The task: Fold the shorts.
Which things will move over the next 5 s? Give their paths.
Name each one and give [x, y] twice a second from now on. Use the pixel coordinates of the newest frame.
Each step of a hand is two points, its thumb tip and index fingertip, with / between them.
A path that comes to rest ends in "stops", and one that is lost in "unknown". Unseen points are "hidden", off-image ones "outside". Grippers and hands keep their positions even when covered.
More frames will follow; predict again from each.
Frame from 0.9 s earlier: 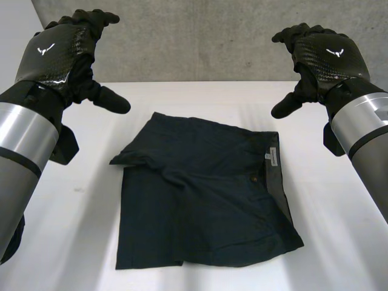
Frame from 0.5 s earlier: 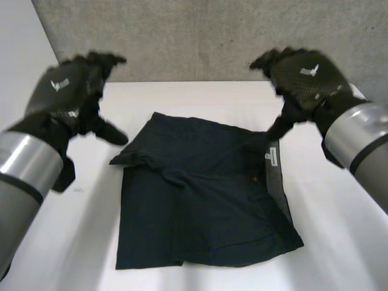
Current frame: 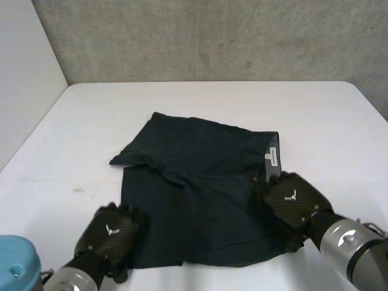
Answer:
dark shorts: [200, 194] [200, 193] [199, 192] [199, 192] [199, 191] [199, 174] [200, 189] [211, 174] [218, 165] [215, 168] [210, 172]
left robot hand: [125, 276]/[147, 217] [129, 273]/[147, 221] [132, 267]/[149, 222] [132, 266]/[147, 227] [129, 251]/[137, 221] [115, 201]/[123, 175] [91, 204]/[100, 180] [130, 150]/[137, 133] [160, 131]/[169, 105] [159, 143]/[170, 104] [149, 153]/[159, 104]
right robot hand: [290, 248]/[253, 182] [279, 239]/[257, 203] [273, 236]/[259, 212] [273, 237]/[259, 214] [273, 238]/[259, 214] [283, 216]/[267, 190] [301, 228]/[283, 203] [292, 171]/[279, 154] [294, 147]/[279, 120] [272, 161]/[254, 127] [225, 177]/[208, 150]

